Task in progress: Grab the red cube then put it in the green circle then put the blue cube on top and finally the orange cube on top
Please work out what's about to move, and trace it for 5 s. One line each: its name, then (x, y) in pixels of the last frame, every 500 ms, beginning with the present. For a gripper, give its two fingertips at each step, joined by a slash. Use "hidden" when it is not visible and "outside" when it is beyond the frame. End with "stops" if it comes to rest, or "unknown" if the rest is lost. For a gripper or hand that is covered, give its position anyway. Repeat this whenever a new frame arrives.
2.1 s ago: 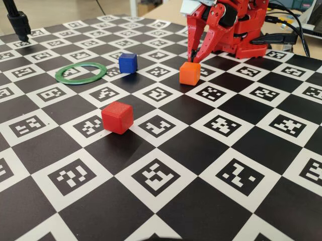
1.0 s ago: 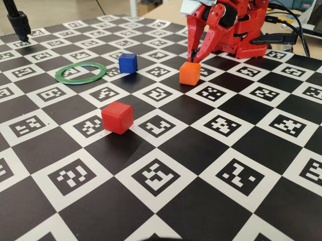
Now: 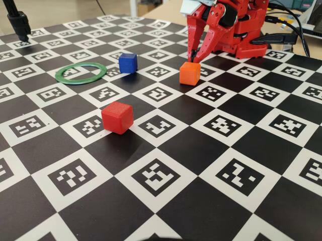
red robot gripper: (195, 63)/(191, 62) (195, 63)/(191, 62) (195, 58)/(191, 58) (195, 41)/(191, 42) outside outside outside (90, 37)/(136, 40) (79, 78)/(128, 71) (82, 97)/(133, 86) (88, 119)/(136, 103)

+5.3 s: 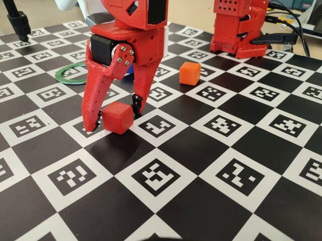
red cube: (117, 118) (117, 118) (117, 118) (117, 118) (119, 116) (122, 88) (114, 33) (97, 8) (83, 20) (75, 42) (75, 56)
red robot gripper: (91, 132)/(137, 114) (94, 135)/(135, 115) (99, 139)/(134, 116) (100, 142)/(131, 118) (110, 136)/(130, 118) (115, 104)/(133, 90) (104, 45)/(125, 38) (85, 18)/(107, 16) (71, 30)/(93, 27) (63, 52)/(86, 48) (64, 66)/(86, 62)

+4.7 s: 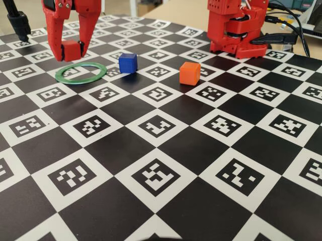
red cube: (71, 51) (77, 60) (78, 62) (80, 65) stops
red robot gripper: (60, 61)/(82, 57) (66, 70)/(88, 66) (68, 72)/(89, 68) (70, 75)/(91, 70) (56, 77)/(91, 71) (50, 76)/(91, 70) (50, 71)/(92, 67) (47, 44)/(91, 44) (54, 0)/(100, 6) outside outside

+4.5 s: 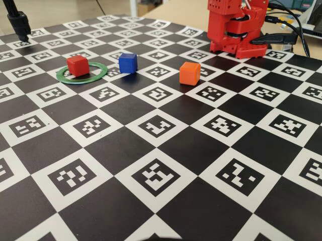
red robot gripper: outside outside outside outside (99, 28)/(145, 31) (101, 45)/(145, 49) (101, 55)/(145, 60) (101, 60)/(144, 66) (100, 62)/(143, 69) (106, 64)/(149, 66) (108, 64)/(150, 66)

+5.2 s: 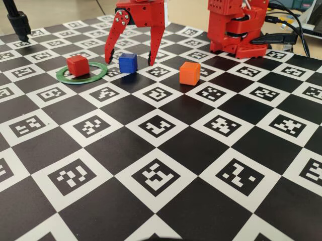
blue cube: (128, 63) (128, 63) (129, 63) (129, 61) (122, 45) (112, 21) (104, 4) (87, 0) (81, 15) (77, 34) (70, 40)
red robot gripper: (108, 64)/(150, 66) (109, 64)/(148, 67) (114, 66)/(144, 68) (118, 64)/(140, 66) (110, 50)/(133, 51) (100, 25)/(124, 26) (92, 5)/(116, 4) (74, 0)/(98, 0) (68, 20)/(92, 17) (64, 42)/(87, 37) (57, 48)/(80, 43)

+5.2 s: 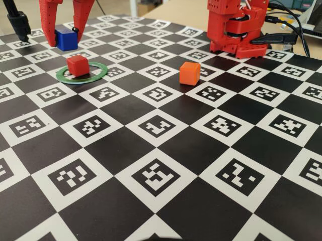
blue cube: (67, 40) (71, 44) (75, 49) (77, 51) stops
red robot gripper: (54, 47)/(77, 43) (58, 51)/(80, 47) (63, 56)/(84, 51) (58, 59)/(87, 52) (45, 59)/(89, 54) (45, 30)/(96, 29) (70, 0)/(119, 1) outside (174, 23)/(215, 18) (180, 51)/(217, 45) (176, 67)/(212, 60)

